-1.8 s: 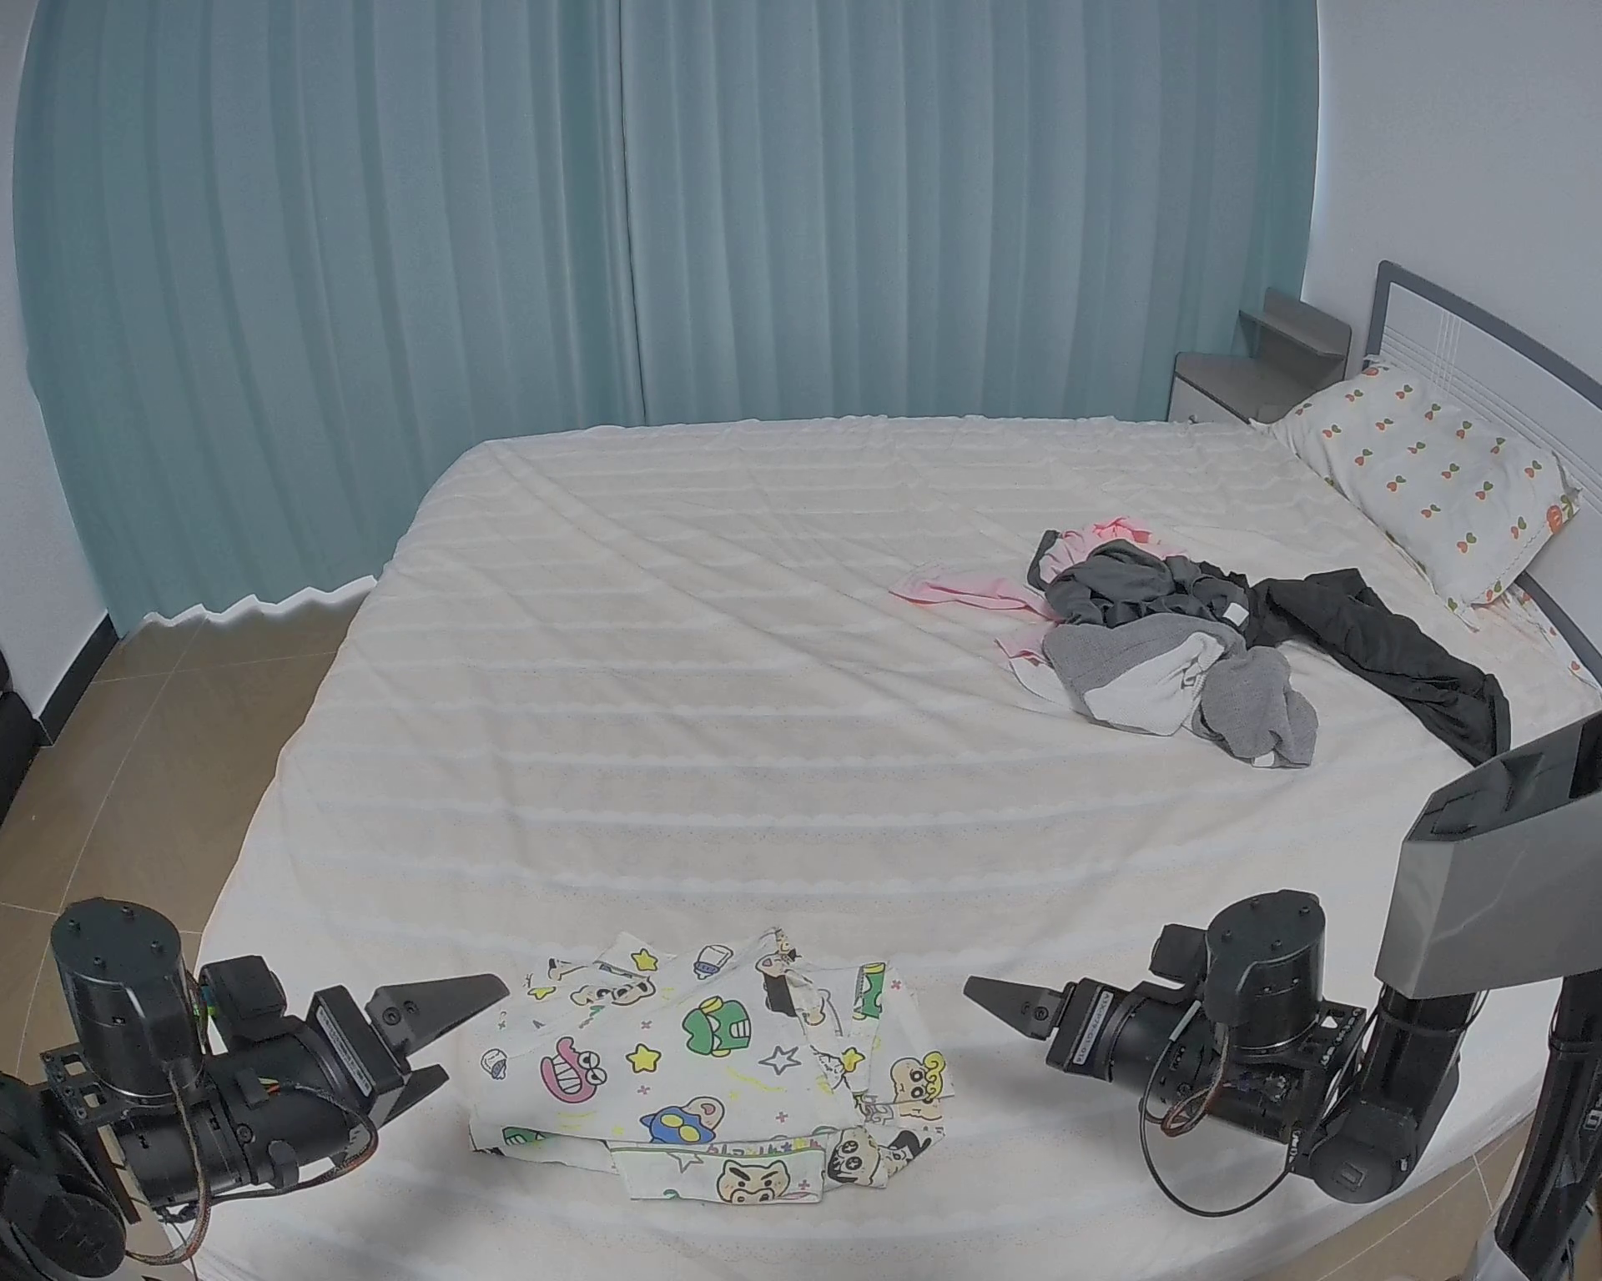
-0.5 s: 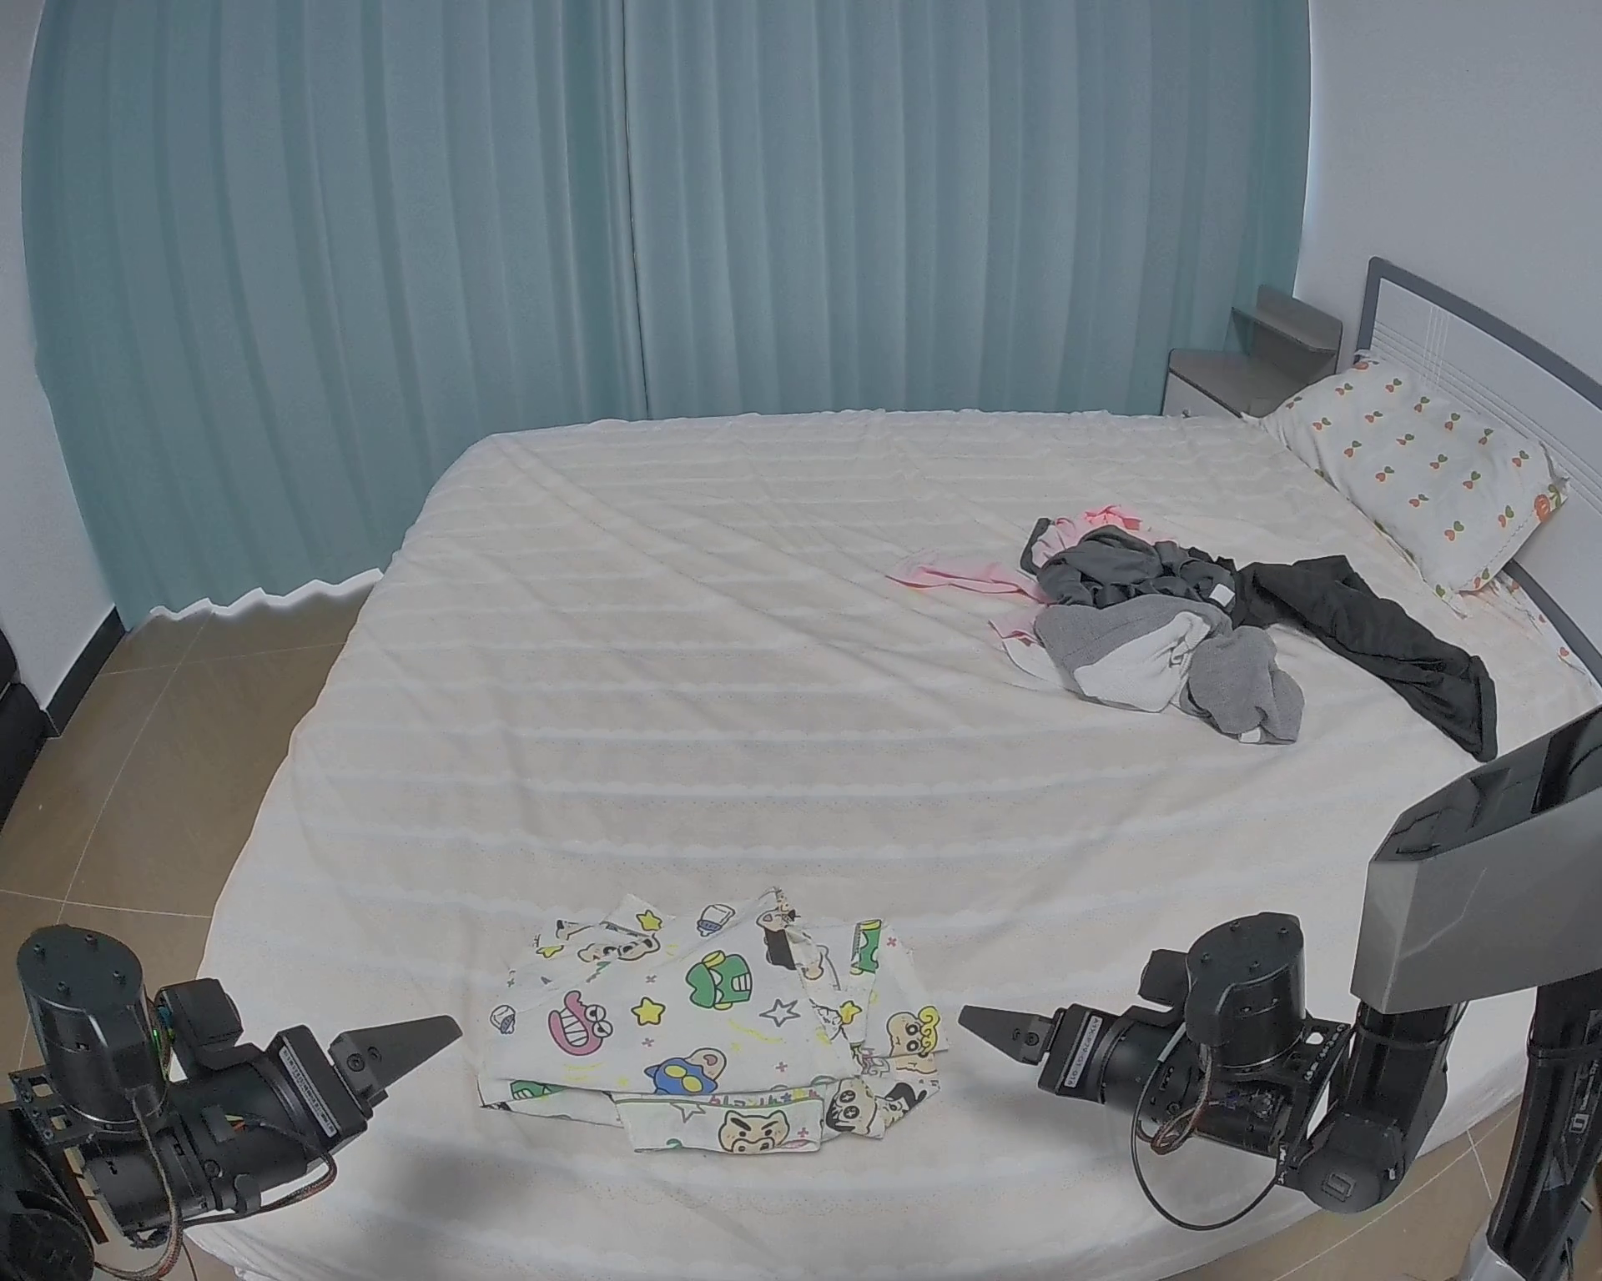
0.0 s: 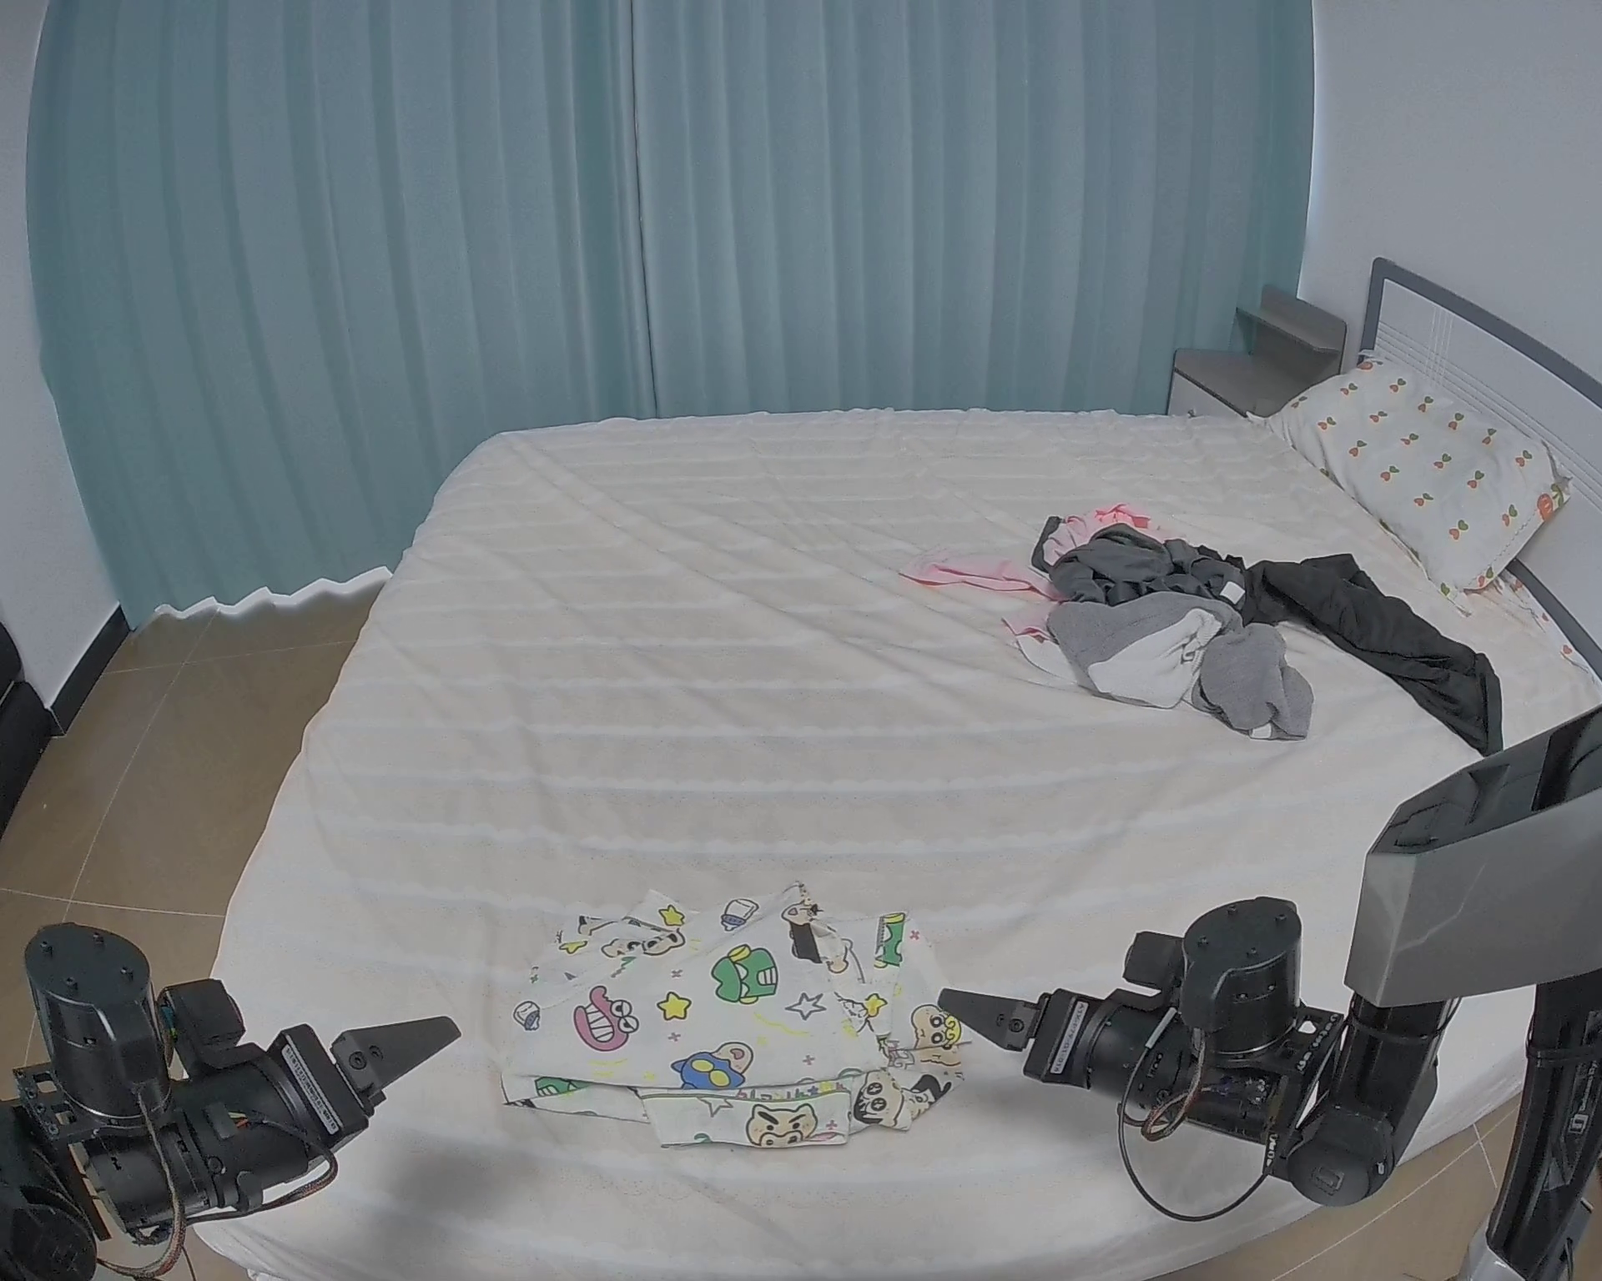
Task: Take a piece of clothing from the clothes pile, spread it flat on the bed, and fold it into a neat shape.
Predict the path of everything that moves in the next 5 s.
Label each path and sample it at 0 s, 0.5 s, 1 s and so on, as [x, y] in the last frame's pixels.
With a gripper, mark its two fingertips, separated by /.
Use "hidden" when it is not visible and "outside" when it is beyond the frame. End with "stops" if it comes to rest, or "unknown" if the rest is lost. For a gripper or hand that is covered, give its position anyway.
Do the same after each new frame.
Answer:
white cartoon-print garment: [733, 1023] [841, 1026] [855, 1033] [861, 1036] stops
robot's left gripper: [377, 1092]/[448, 1032] [384, 1100]/[456, 1040] [405, 1119]/[477, 1059] stops
robot's right gripper: [939, 995]/[1030, 1015] [888, 973]/[984, 980] [890, 973]/[984, 975] [876, 1029]/[975, 1017] [927, 1019]/[953, 1015] [969, 1050]/[974, 1050] [1032, 1100]/[1037, 1099] [1038, 1122]/[1058, 1117] [993, 1058]/[1095, 1047] [933, 931]/[1031, 943] [918, 937]/[1015, 950]

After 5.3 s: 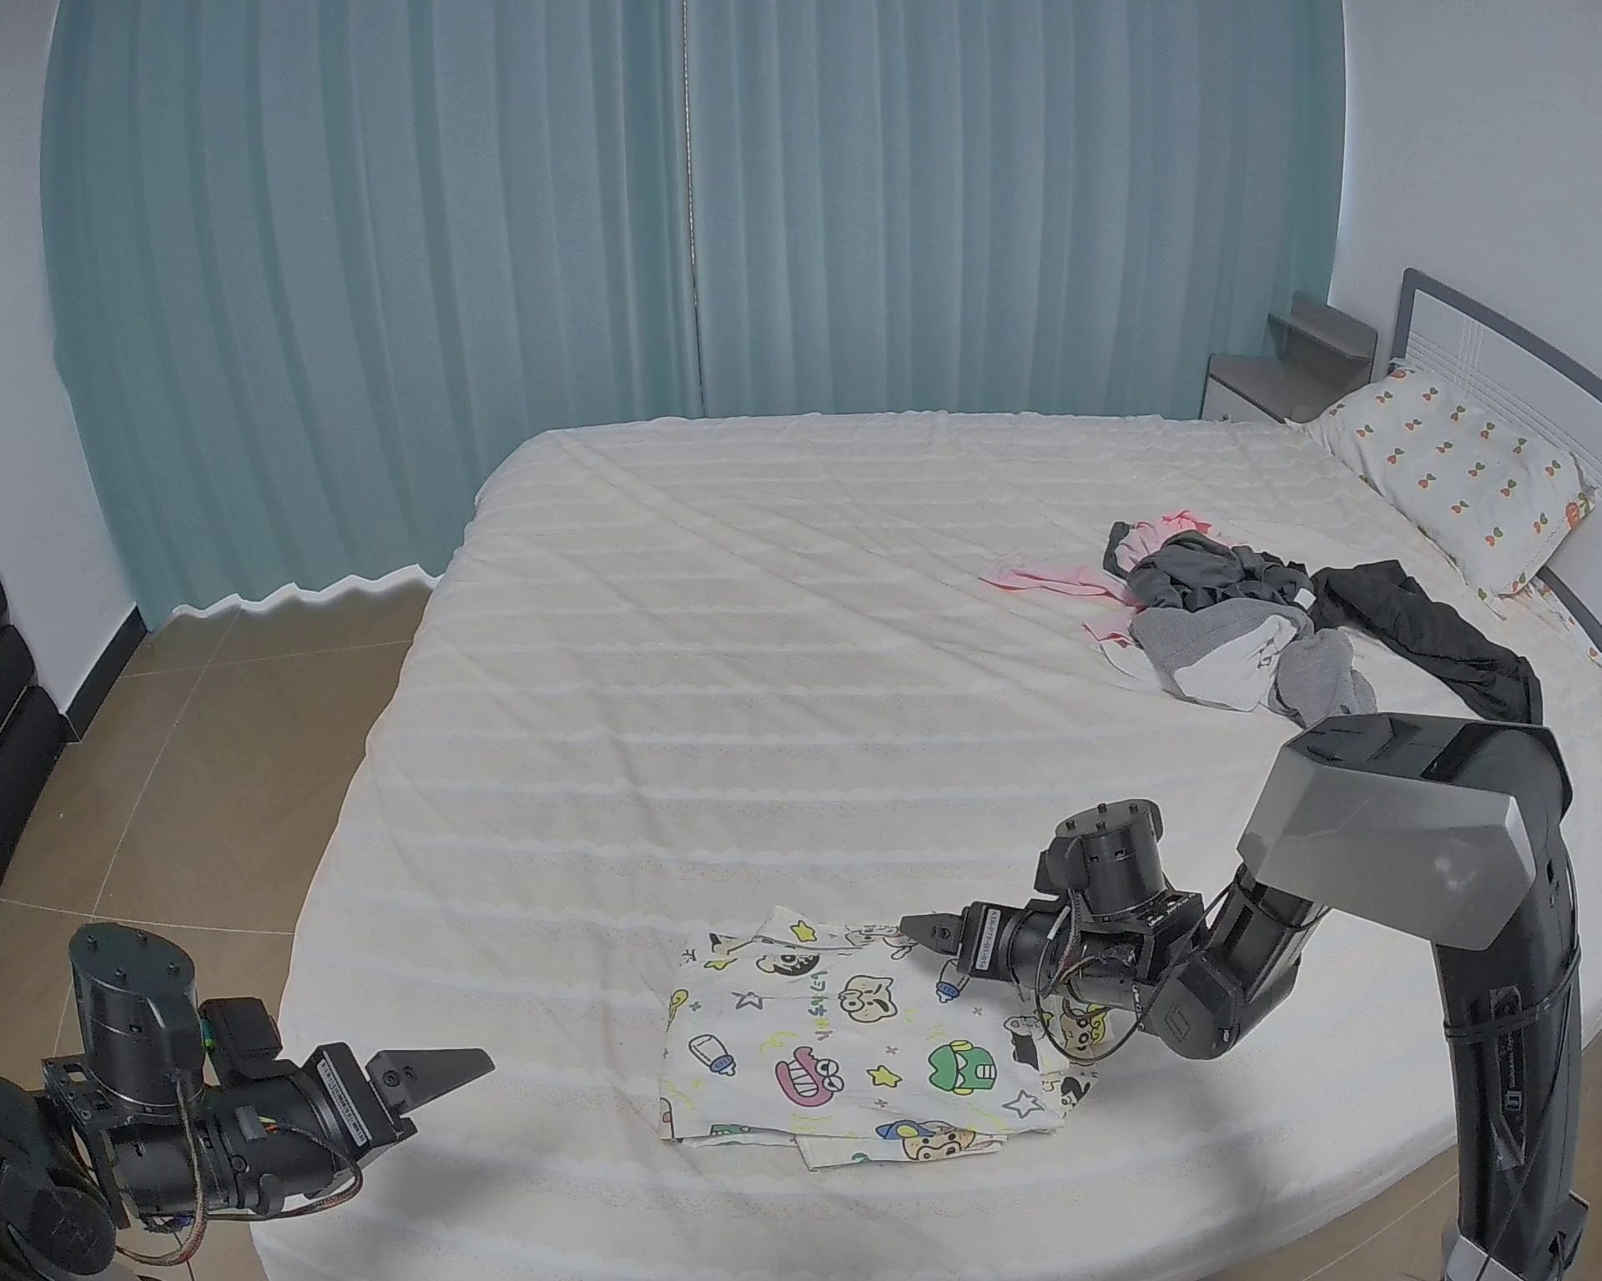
robot's left gripper: [411, 1127]/[485, 1067] [411, 1127]/[484, 1067] [410, 1127]/[484, 1067] [410, 1128]/[484, 1069] [415, 1129]/[491, 1071] [477, 1051]/[569, 1003] [606, 989]/[709, 978] [657, 1021]/[763, 1017] [687, 1023]/[794, 1023] [740, 1025]/[751, 1025] [733, 1024]/[742, 1024]
robot's right gripper: [910, 922]/[1004, 940] [983, 935]/[988, 937] [1036, 915]/[1041, 917] [1057, 893]/[1062, 895] [1017, 902]/[1093, 935] [991, 955]/[1087, 979] [997, 1001]/[1096, 1006] [1000, 1007]/[1096, 1011] [977, 1011]/[1073, 1014] [992, 1020]/[1010, 1020] [988, 1000]/[996, 1001]

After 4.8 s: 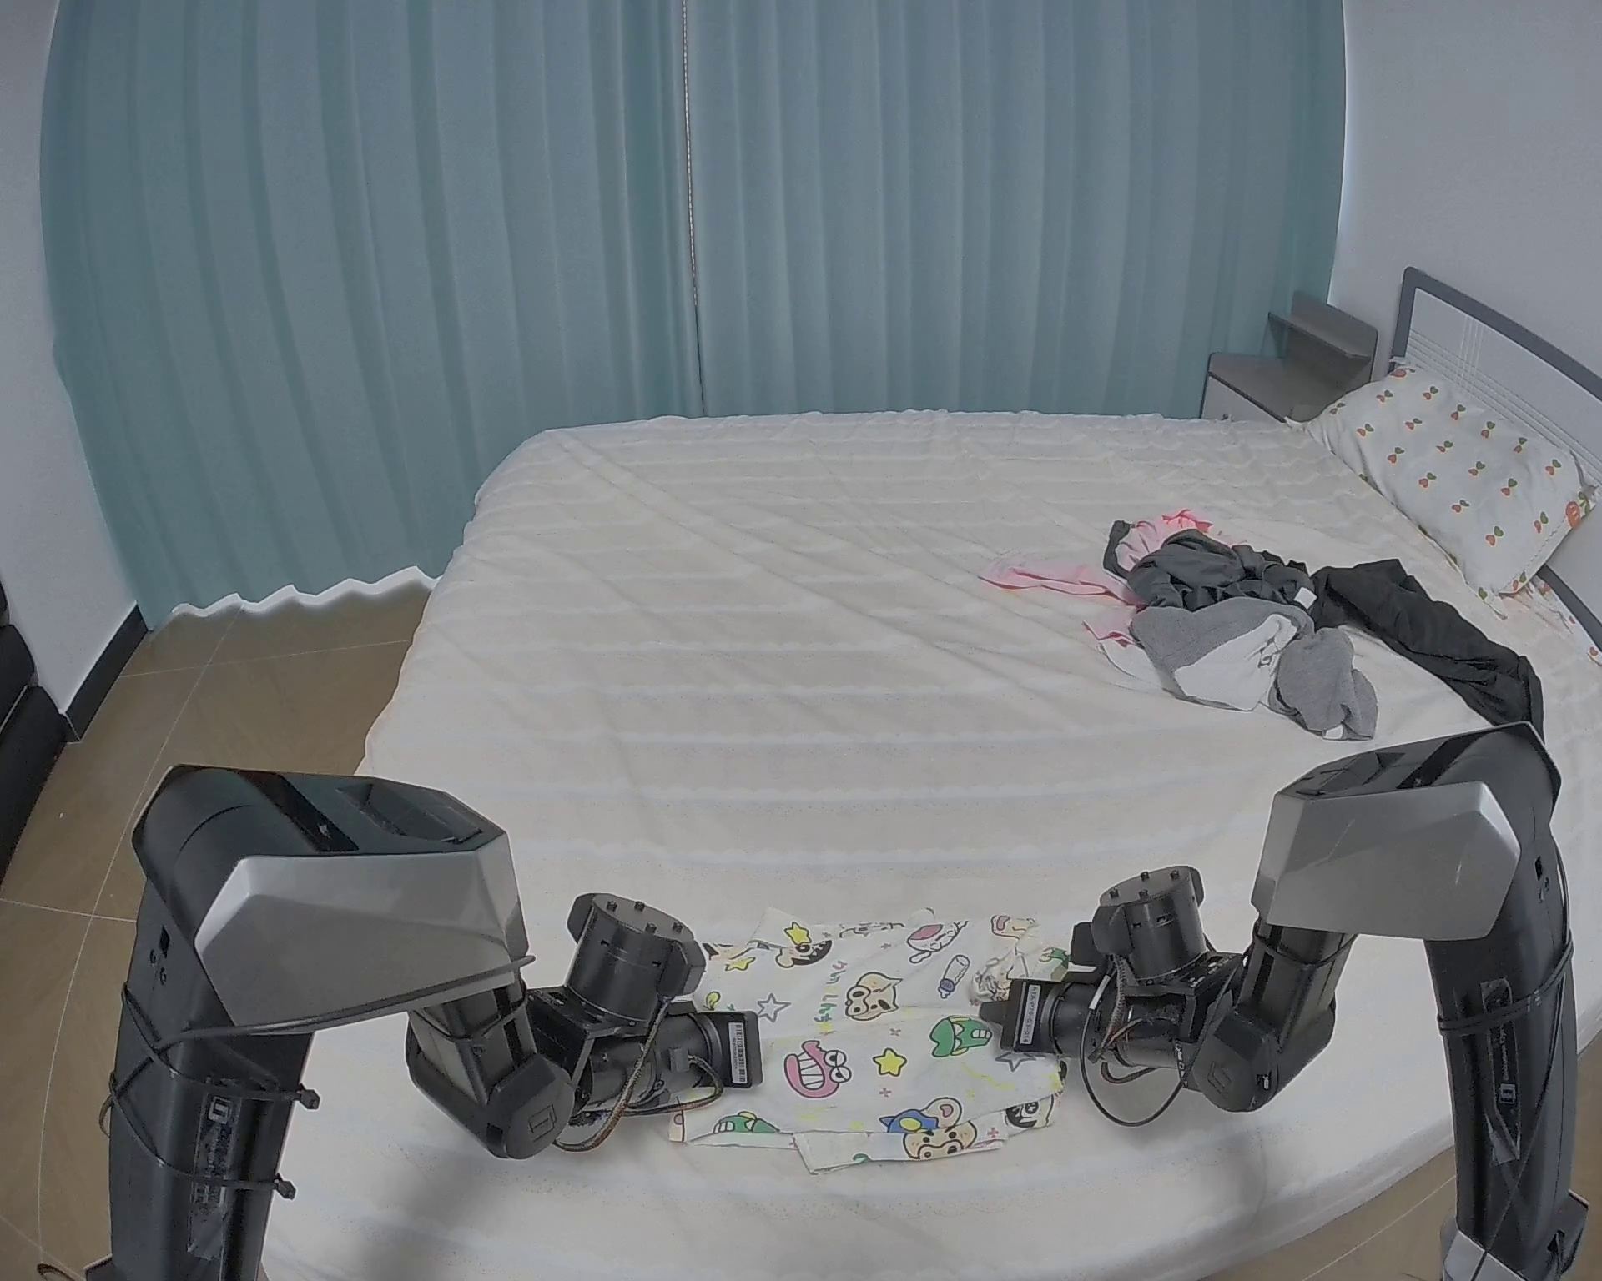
white cartoon-print garment: [874, 1041] [878, 1025] [882, 1016] [886, 1015] [886, 1001] [897, 1001] [914, 1000] [921, 1000] [911, 1017] stops
robot's left gripper: [736, 1033]/[745, 1033] [737, 1006]/[746, 1005] [739, 1007]/[749, 1006] [738, 1003]/[748, 1002] [753, 970]/[763, 968] [761, 970]/[771, 968] [775, 968]/[785, 966] [777, 979]/[787, 977] [741, 1016]/[778, 1008] [664, 1050]/[780, 1032] [639, 1030]/[758, 1023]
robot's right gripper: [986, 1005]/[994, 1006] [999, 979]/[1007, 980] [1000, 964]/[1008, 966] [1002, 959]/[1010, 961] [1005, 953]/[1012, 955] [1008, 953]/[1015, 955] [1018, 945]/[1026, 948] [1033, 945]/[1041, 947] [1014, 971]/[1058, 979] [1026, 1027]/[1117, 1016] [1055, 1027]/[1150, 1010]

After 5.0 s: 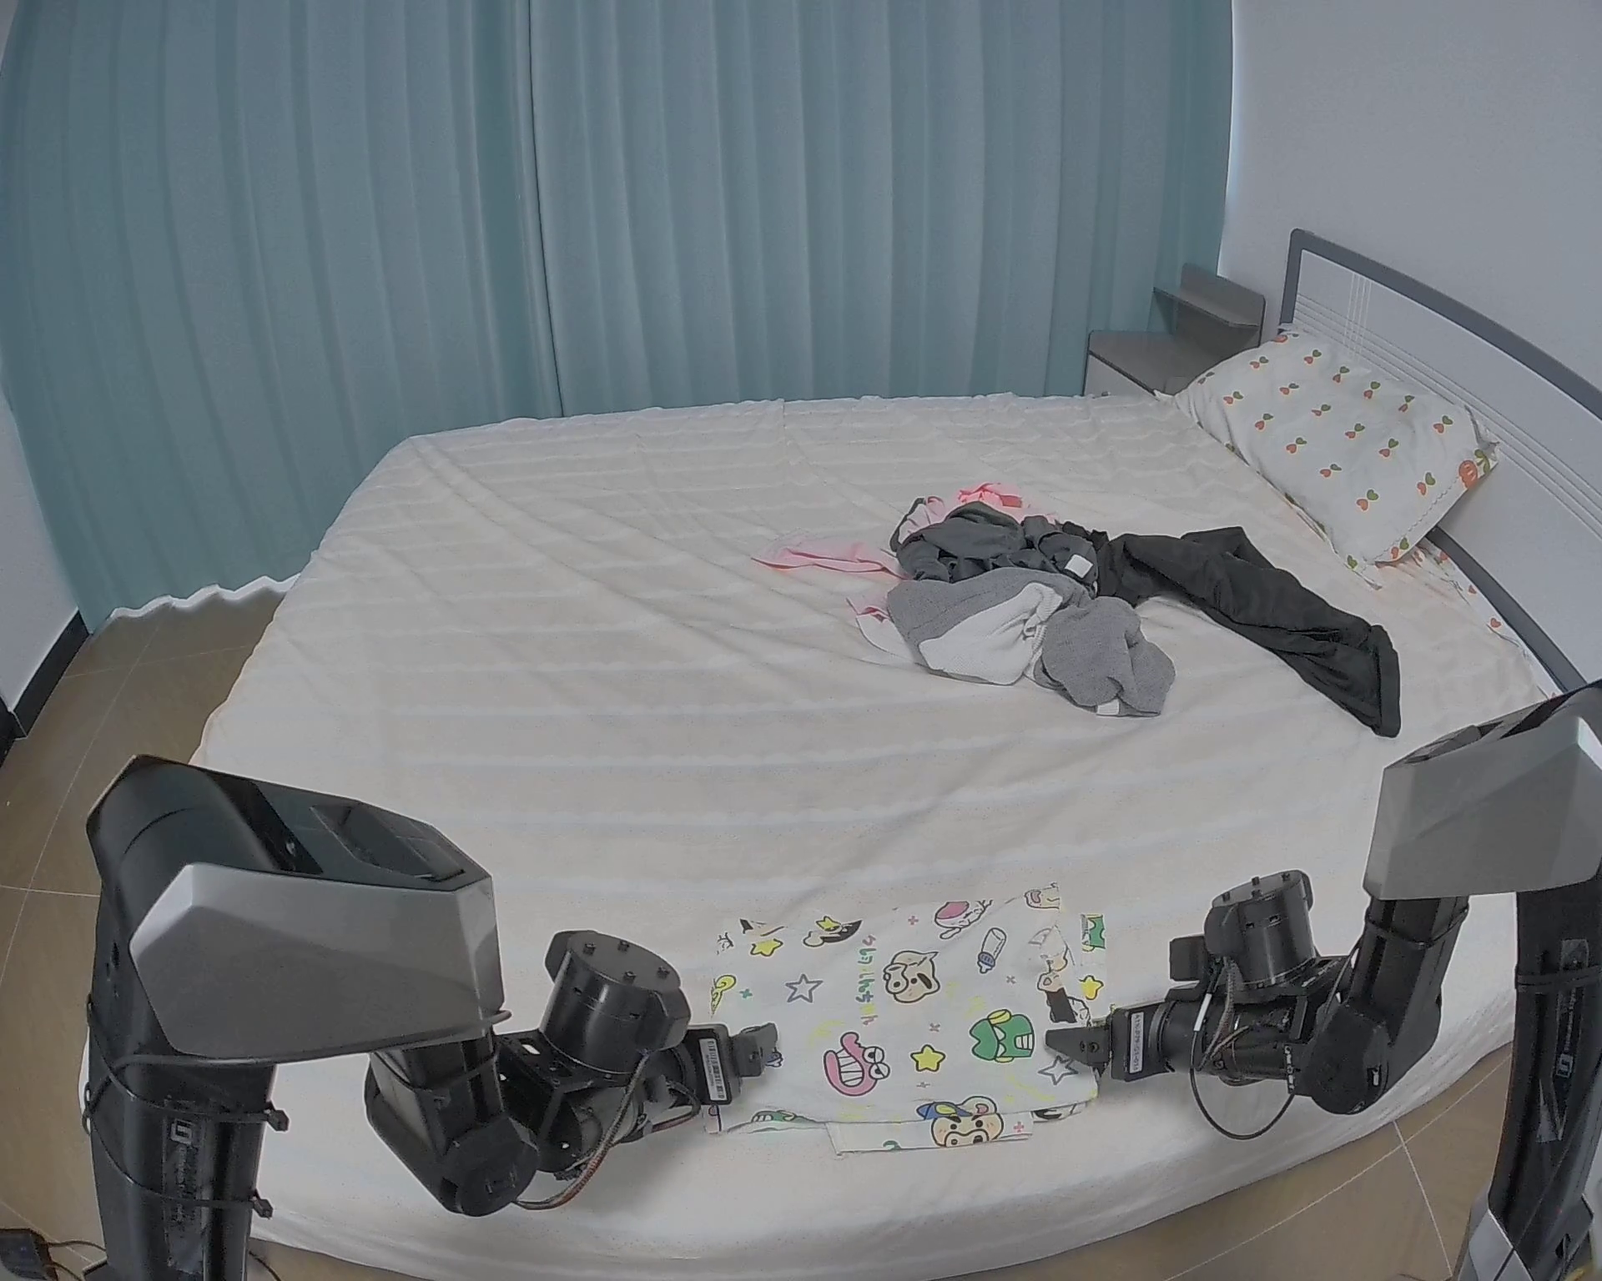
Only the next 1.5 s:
robot's left gripper: [639, 1030]/[758, 1023] [453, 862]/[581, 842] [212, 893]/[337, 886] [58, 940]/[157, 926]
robot's right gripper: [1055, 1027]/[1150, 1010] [1185, 866]/[1283, 857] [1365, 796]/[1453, 797] [1441, 977]/[1529, 945]

